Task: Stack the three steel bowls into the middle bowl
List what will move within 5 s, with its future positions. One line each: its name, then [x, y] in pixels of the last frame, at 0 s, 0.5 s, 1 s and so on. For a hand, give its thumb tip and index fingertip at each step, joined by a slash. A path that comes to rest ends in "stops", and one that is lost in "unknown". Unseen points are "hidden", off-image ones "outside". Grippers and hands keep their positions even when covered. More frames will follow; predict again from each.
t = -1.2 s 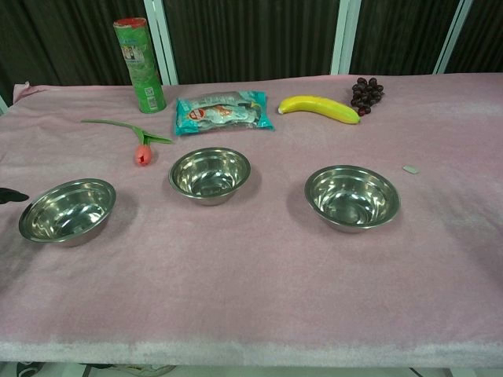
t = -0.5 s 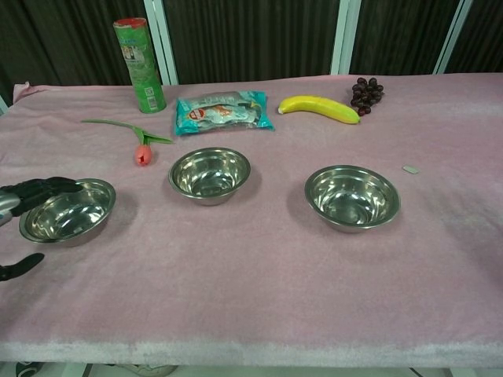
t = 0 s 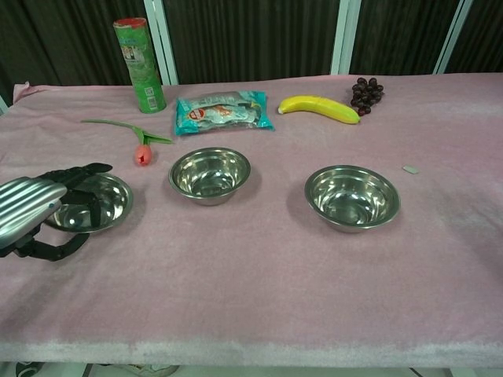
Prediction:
steel bowl: [87, 203] [117, 161] [172, 152] [211, 163] [209, 173] stops
steel bowl: [352, 198] [352, 198] [352, 198] [352, 198] [352, 198] [352, 198] [352, 198] [352, 198] [327, 176] [271, 130] [206, 151]
left robot hand: [88, 234]/[97, 225] [97, 178]/[103, 176] [154, 164]/[158, 158] [198, 172]/[209, 150] [172, 195]/[195, 138] [95, 215]/[123, 146] [5, 236]/[39, 160] [0, 234]/[25, 153] [0, 234]/[25, 153] [0, 230]/[22, 148] [0, 225]/[14, 142]
right robot hand: outside outside outside outside outside outside [459, 232]/[407, 168] [362, 232]/[350, 220] [343, 185]/[339, 180] [283, 120]/[280, 114] [215, 144]/[211, 135]

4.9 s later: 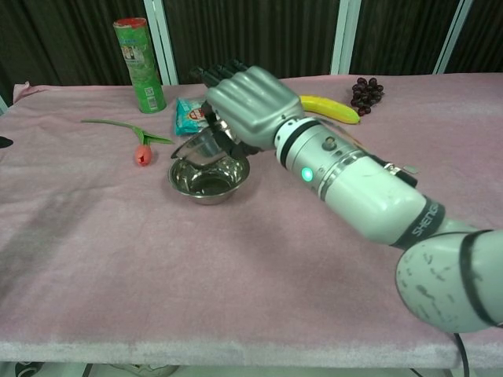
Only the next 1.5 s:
steel bowl: [206, 143] [207, 170] stops
left robot hand: [0, 225]/[13, 142] [0, 227]/[18, 145] [0, 232]/[20, 150] [0, 236]/[13, 155]
right robot hand: [216, 134]/[213, 126] [233, 180]/[212, 148] [263, 206]/[220, 141] outside

